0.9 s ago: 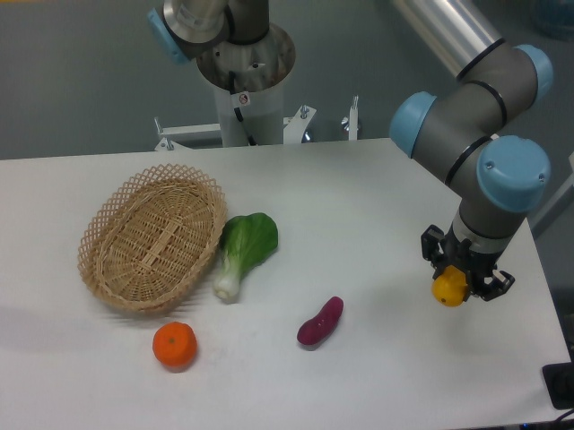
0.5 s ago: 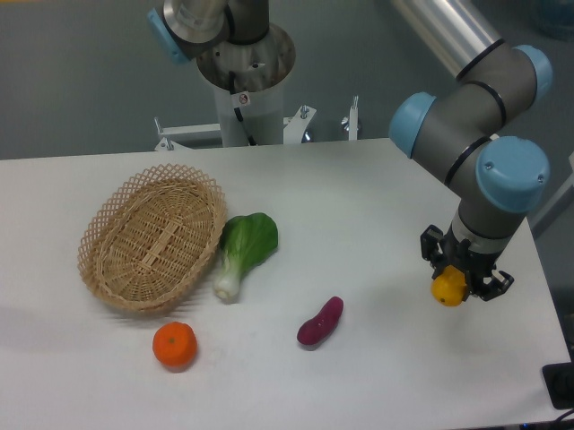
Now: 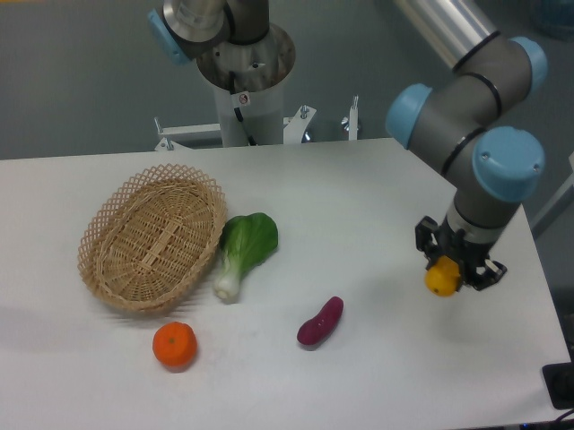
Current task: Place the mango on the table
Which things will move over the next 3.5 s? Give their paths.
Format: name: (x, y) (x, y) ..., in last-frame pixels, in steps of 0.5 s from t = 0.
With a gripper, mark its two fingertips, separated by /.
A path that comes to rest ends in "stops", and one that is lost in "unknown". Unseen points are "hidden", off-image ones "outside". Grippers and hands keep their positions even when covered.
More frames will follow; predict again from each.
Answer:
yellow mango: (446, 271) (392, 252) (343, 263) (306, 281) (292, 296) stops
gripper: (455, 284)/(442, 275) (397, 257)/(387, 249) (341, 265)/(332, 256) (301, 294)/(286, 280) (311, 311)/(275, 280) (349, 321)/(308, 291) (418, 324)/(371, 292) (471, 320)/(424, 285)

